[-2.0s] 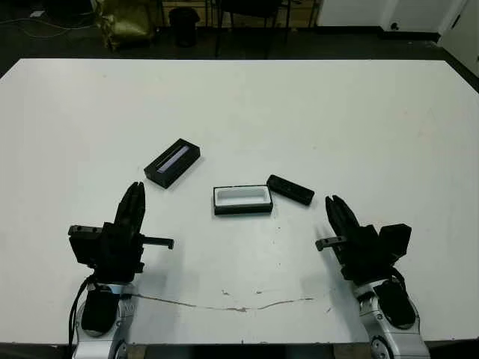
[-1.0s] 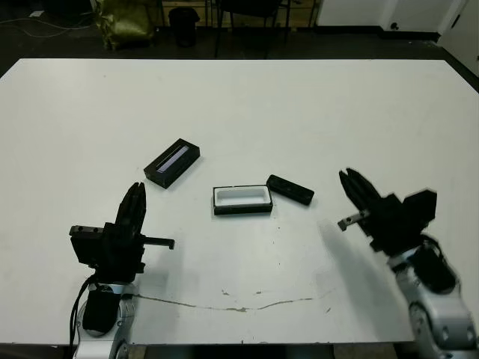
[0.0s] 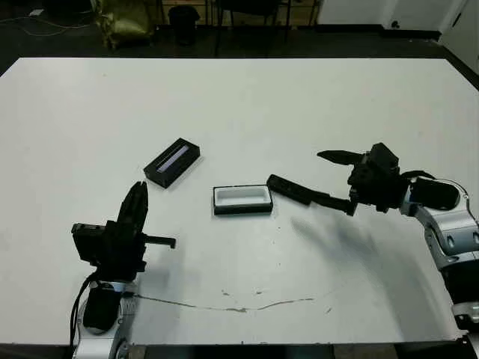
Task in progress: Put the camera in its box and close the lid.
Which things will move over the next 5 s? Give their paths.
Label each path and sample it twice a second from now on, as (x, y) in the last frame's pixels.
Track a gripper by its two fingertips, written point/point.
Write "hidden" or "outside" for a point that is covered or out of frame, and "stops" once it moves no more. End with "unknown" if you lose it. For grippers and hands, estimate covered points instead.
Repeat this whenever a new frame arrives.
small black camera: (290, 190) (290, 190) (290, 190) (284, 186) (281, 184) (292, 153) (264, 139) (239, 183) (242, 186) (246, 182) (247, 187)
right gripper: (302, 191)/(317, 154) (298, 199)/(312, 163) (295, 201)/(305, 176) (288, 196)/(294, 178) (284, 194)/(289, 177) (298, 164)/(304, 149) (273, 152)/(275, 132) (248, 191)/(247, 171) (252, 194)/(249, 173) (256, 189)/(253, 169) (257, 194)/(254, 174)

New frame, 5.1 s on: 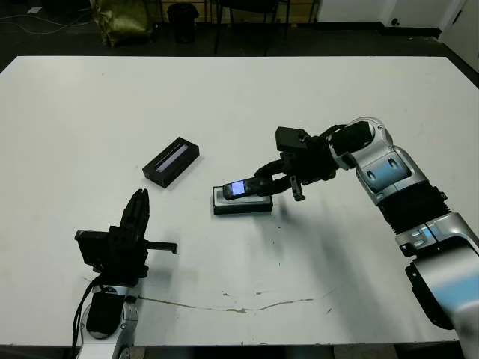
small black camera: (248, 188) (244, 191) (241, 194) stops
left gripper: (140, 189)/(146, 189) (140, 190)/(146, 190) (139, 191)/(145, 191) (139, 192)/(145, 192) (140, 191)/(146, 192) (140, 191)/(146, 192) (134, 188)/(140, 188) (121, 176)/(127, 176) (115, 155)/(126, 158) (126, 147)/(159, 167) (130, 152)/(171, 178)
right gripper: (257, 194)/(254, 175) (254, 197)/(251, 178) (251, 200)/(247, 181) (249, 197)/(246, 176) (246, 167)/(255, 136) (244, 137)/(264, 96) (288, 152)/(306, 138) (336, 179)/(343, 178) (344, 186)/(351, 186) (341, 187)/(348, 187) (339, 189)/(346, 188)

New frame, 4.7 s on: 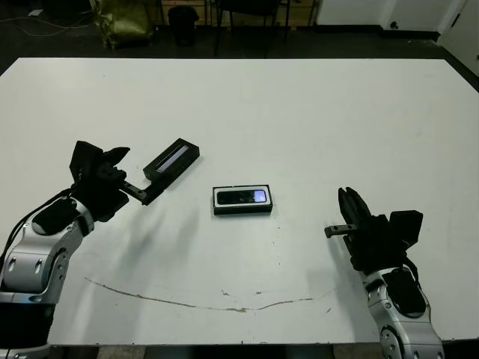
black box lid: (171, 163) (171, 163) (171, 163) (171, 163) (171, 163) (173, 163) (175, 163) (177, 163) (192, 124) (228, 119) (251, 163)
left gripper: (130, 148)/(171, 177) (130, 155)/(171, 178) (132, 161)/(173, 179) (138, 159)/(178, 177) (143, 161)/(182, 180) (147, 163)/(182, 182) (150, 165)/(181, 182) (153, 167)/(180, 182) (161, 126)/(190, 147) (195, 111)/(215, 146) (223, 150)/(237, 182)
right gripper: (340, 188)/(347, 187) (338, 190)/(345, 189) (336, 192)/(344, 192) (336, 197)/(344, 196) (337, 198)/(344, 197) (338, 198)/(344, 198) (338, 199)/(345, 198) (338, 199)/(345, 199) (337, 200)/(344, 200) stops

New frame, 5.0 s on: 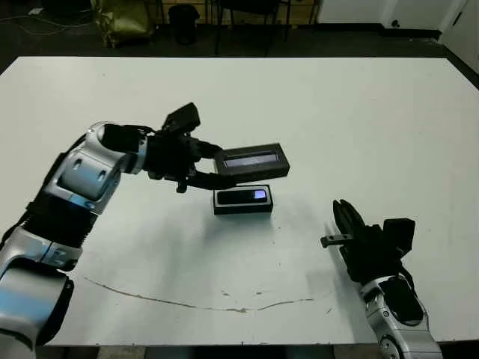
black box lid: (251, 163) (249, 175) (247, 188) (249, 189) (249, 192) (246, 194) (244, 195) stops
left gripper: (223, 150)/(237, 182) (223, 159)/(234, 191) (223, 168)/(232, 200) (225, 169)/(232, 201) (225, 173)/(231, 205) (223, 175)/(228, 206) (221, 177)/(226, 208) (219, 180)/(224, 211) (220, 183)/(225, 215) (224, 177)/(226, 218) (218, 183)/(218, 232)

